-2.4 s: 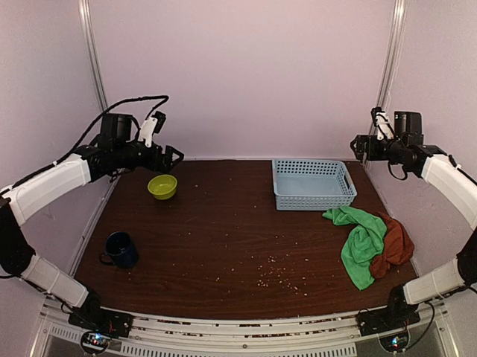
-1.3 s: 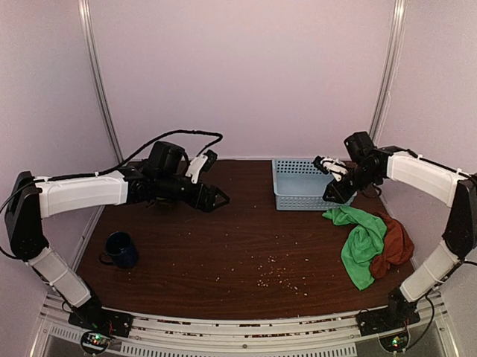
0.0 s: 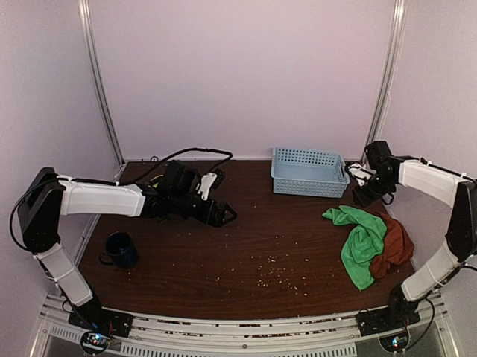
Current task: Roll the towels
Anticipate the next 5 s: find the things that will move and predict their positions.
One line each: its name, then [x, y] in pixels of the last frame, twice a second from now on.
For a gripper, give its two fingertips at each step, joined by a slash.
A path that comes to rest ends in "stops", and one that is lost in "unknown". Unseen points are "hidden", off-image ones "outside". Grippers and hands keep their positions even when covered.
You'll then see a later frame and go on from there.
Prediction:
green towel: [360, 241] [360, 241] [360, 241] [360, 241] [360, 241] [356, 233] [320, 210] [263, 220] [277, 255] stops
robot's left gripper: [218, 209]/[236, 216] [225, 211]/[242, 217] [225, 208]/[243, 215] [228, 206]/[246, 212] [228, 205]/[246, 211] [226, 204]/[244, 210] [207, 186]/[228, 194] [195, 173]/[218, 179] [205, 195]/[222, 203] [204, 231]/[222, 239] [208, 246]/[223, 249]
robot's right gripper: [353, 202]/[361, 197] [349, 206]/[358, 200] [340, 209]/[349, 203] [346, 206]/[346, 205] [339, 208]/[347, 203] [342, 194]/[342, 194] [278, 137]/[279, 136] [311, 102]/[311, 101] [367, 202]/[378, 194] [307, 231]/[311, 218] [286, 246]/[288, 233]

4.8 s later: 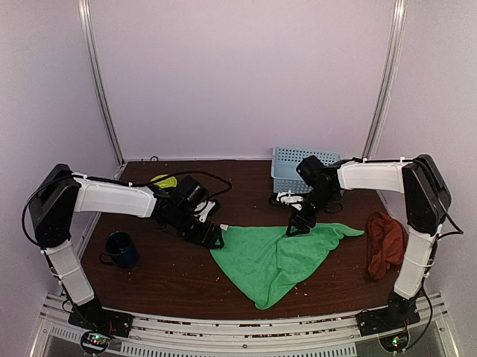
green towel: [277, 255] [275, 254] [247, 240] [214, 225] [214, 224] [220, 193] [228, 148] [241, 239] stops
robot's left gripper: [205, 241]/[223, 246] [217, 244]/[218, 245] [187, 176]/[187, 176] [181, 204]/[181, 204] [179, 203]/[180, 203] [176, 144]/[176, 144] [146, 131]/[147, 131] [151, 211]/[166, 214] [164, 237]/[181, 244] [156, 248]/[173, 255] [157, 246]/[174, 253]
robot's right gripper: [288, 235]/[291, 222] [282, 243]/[283, 237] [300, 182]/[301, 181] [283, 221]/[288, 213] [283, 235]/[288, 228] [300, 163]/[300, 163] [345, 147]/[346, 144] [345, 223]/[348, 211] [319, 228]/[325, 218] [307, 224]/[318, 216] [311, 228]/[318, 226]

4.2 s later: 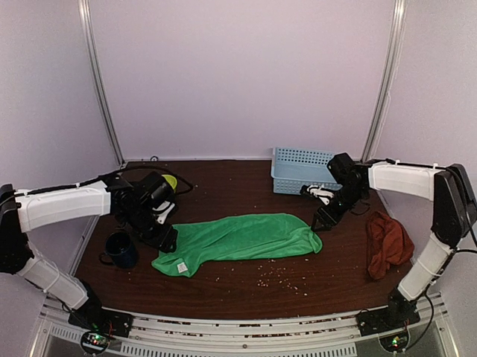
green towel: [238, 240] [239, 240] [240, 239] [244, 236] [253, 236] [256, 238] [256, 238] [258, 237] [270, 215] [263, 189] [265, 234]
robot's left gripper: [156, 243]/[175, 250] [157, 247]/[175, 254] [157, 246]/[174, 253] [157, 237]/[175, 244] [178, 236]/[187, 242] [217, 258]/[227, 269] [224, 267]/[228, 272] [215, 274]/[215, 274] [199, 211]/[199, 211] [144, 141]/[144, 141] [132, 171]/[132, 171]
robot's right gripper: [312, 230]/[321, 220] [307, 227]/[318, 222] [315, 228]/[316, 227] [316, 183]/[316, 183] [344, 188]/[344, 188] [339, 194]/[339, 194] [337, 196]/[338, 196] [337, 195]/[337, 195] [343, 169]/[343, 169] [368, 119]/[368, 119] [387, 164]/[387, 164]

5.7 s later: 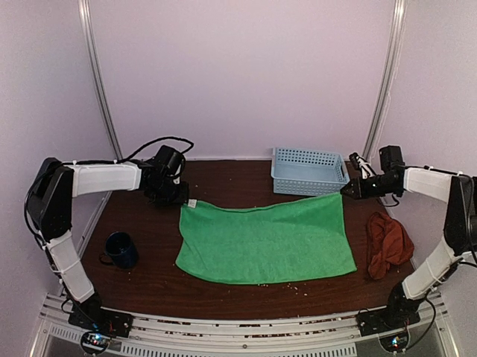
robot's left gripper: [181, 200]/[185, 200] [162, 214]/[179, 214] [169, 253]/[185, 255] [189, 260]/[198, 262] [178, 253]/[182, 253] [165, 266]/[180, 267] [191, 277]/[194, 277] [162, 280]/[173, 281] [178, 222]/[189, 221] [185, 222]/[195, 223] [182, 215]/[192, 216]
robot's right gripper: [341, 191]/[344, 191] [353, 186]/[361, 181] [342, 257]/[345, 247] [340, 267]/[342, 258] [339, 265]/[341, 257] [340, 261]/[343, 253] [345, 263]/[349, 254] [347, 251]/[349, 241] [332, 226]/[337, 219] [332, 234]/[338, 227] [333, 233]/[338, 226]

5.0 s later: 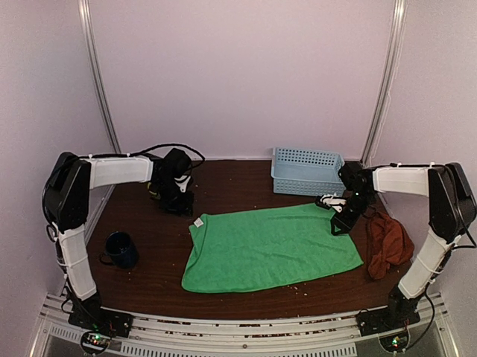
green towel: [268, 248] [268, 248] [264, 248] [257, 246] [253, 246] [253, 246] [253, 246] [252, 246] [251, 245] [253, 245] [256, 248]
robot's left gripper: [182, 215]/[192, 216] [184, 225]/[194, 227] [186, 225]/[188, 226] [171, 219]/[171, 219] [172, 218]/[173, 218] [173, 215]/[173, 215] [167, 212]/[181, 216] [165, 220]/[178, 222] [173, 220]/[173, 220] [190, 218]/[190, 218] [186, 211]/[186, 211]
robot's right gripper: [333, 233]/[338, 226] [333, 235]/[339, 227] [336, 243]/[341, 234] [344, 256]/[346, 246] [351, 269]/[352, 260] [347, 247]/[348, 239] [330, 227]/[335, 222] [326, 228]/[331, 222] [324, 219]/[329, 214] [328, 239]/[331, 231] [335, 249]/[337, 239]

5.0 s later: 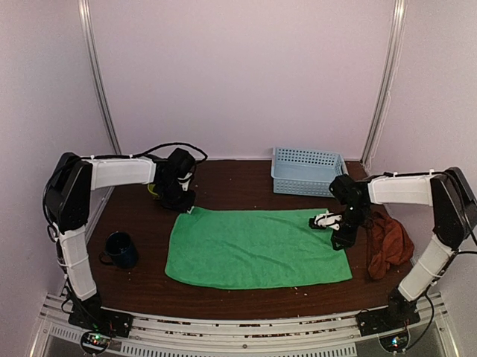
green towel: [256, 248] [256, 248] [256, 248] [256, 246] [256, 240] [255, 236] [255, 246] [256, 251] stops
robot's left gripper: [185, 210]/[185, 210] [185, 210]/[185, 211] [184, 211]/[184, 211] [183, 212]/[183, 212] [180, 197]/[180, 197] [173, 204]/[173, 204] [173, 221]/[173, 221] [171, 238]/[171, 238] [171, 243]/[171, 243] [168, 247]/[168, 247] [158, 256]/[167, 258]
robot's right gripper: [335, 249]/[338, 239] [324, 211]/[331, 206] [323, 212]/[330, 207] [321, 209]/[324, 208] [326, 191]/[326, 191] [330, 201]/[331, 201] [333, 219]/[333, 218] [337, 232]/[337, 232] [339, 242]/[339, 242] [344, 245]/[344, 244] [347, 260]/[348, 254]

